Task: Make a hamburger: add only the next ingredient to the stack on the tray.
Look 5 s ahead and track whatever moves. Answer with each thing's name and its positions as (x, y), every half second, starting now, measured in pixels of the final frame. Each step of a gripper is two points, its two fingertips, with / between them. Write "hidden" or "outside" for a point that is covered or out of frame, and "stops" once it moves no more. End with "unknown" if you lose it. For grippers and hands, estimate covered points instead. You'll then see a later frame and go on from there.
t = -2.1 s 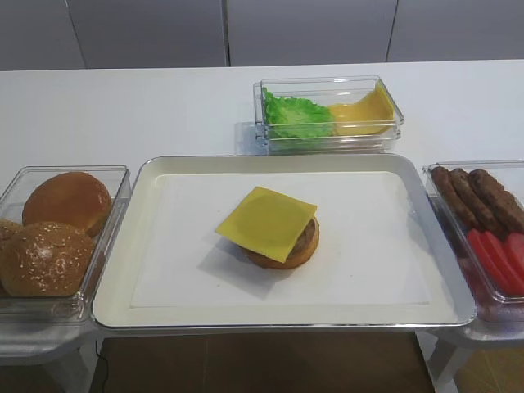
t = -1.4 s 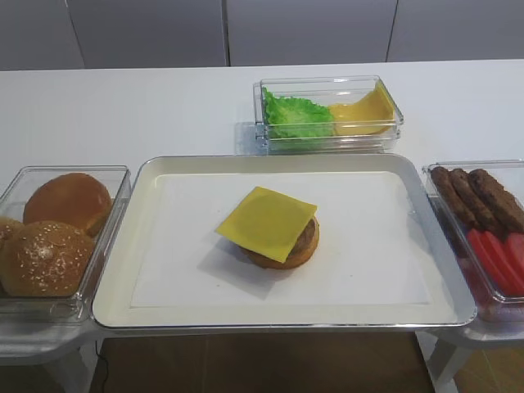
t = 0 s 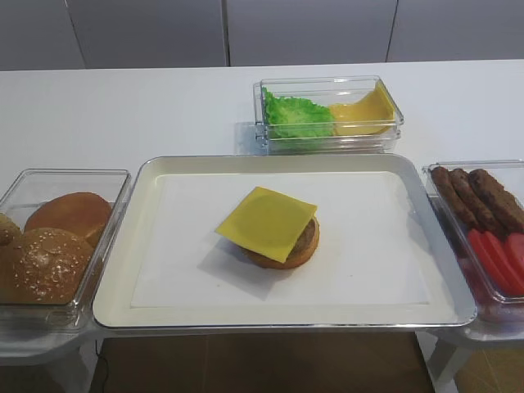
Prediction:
sesame top bun: (0, 242) (0, 242) (0, 242) (0, 242) (0, 242) (0, 240) (0, 238) (1, 204) (14, 148) (73, 137) (161, 165)
robot's left gripper: outside outside outside outside outside outside outside outside outside (58, 126)/(67, 120) (148, 140)/(156, 133)

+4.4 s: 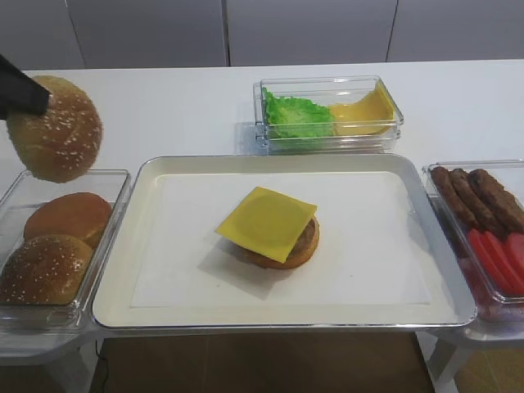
sesame top bun: (54, 129) (148, 164) (215, 167) (280, 171) (281, 187) (282, 191) (279, 192) (276, 195) (272, 198) (268, 202) (263, 206)
robot's left gripper: (36, 116)/(45, 109) (133, 147)/(141, 141) (205, 152)/(214, 144) (265, 159)/(273, 149) (268, 176)/(276, 167) (270, 178)/(277, 169) (267, 175)/(274, 166) (263, 187)/(270, 179) (259, 189)/(270, 176) (251, 199)/(270, 179) (242, 205)/(268, 182)

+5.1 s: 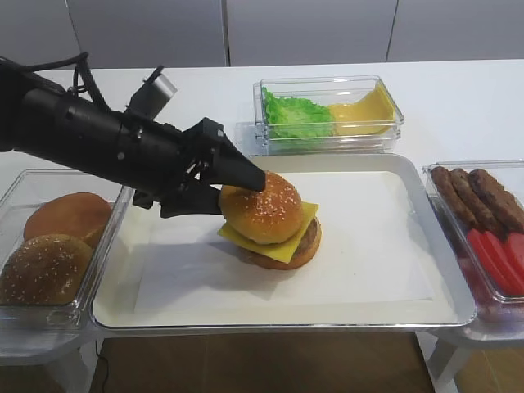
sesame top bun: (262, 207) (263, 209) (266, 211) (271, 213) (275, 214) (277, 217) (277, 218) (277, 218) (278, 219) (282, 220) (284, 221)
robot's left gripper: (238, 207)/(266, 185) (236, 208)/(265, 188) (240, 210)/(269, 190) (238, 208)/(267, 187) (245, 210)/(273, 188) (242, 205)/(271, 183) (238, 200)/(267, 178) (239, 201)/(268, 179) (240, 208)/(269, 185) (247, 213)/(275, 188) (251, 212)/(279, 185)

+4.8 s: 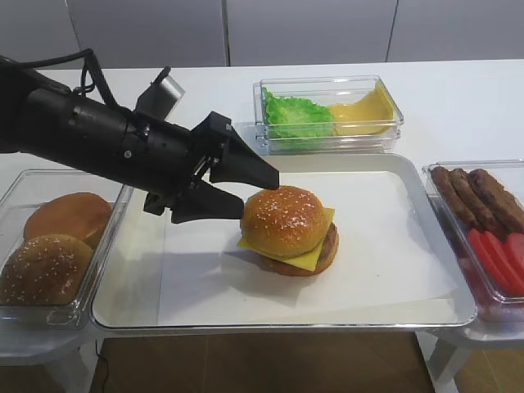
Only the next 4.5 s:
robot's left gripper: (250, 211)/(278, 185) (245, 201)/(273, 176) (176, 172)/(207, 153) (43, 172)/(87, 163) outside outside stops

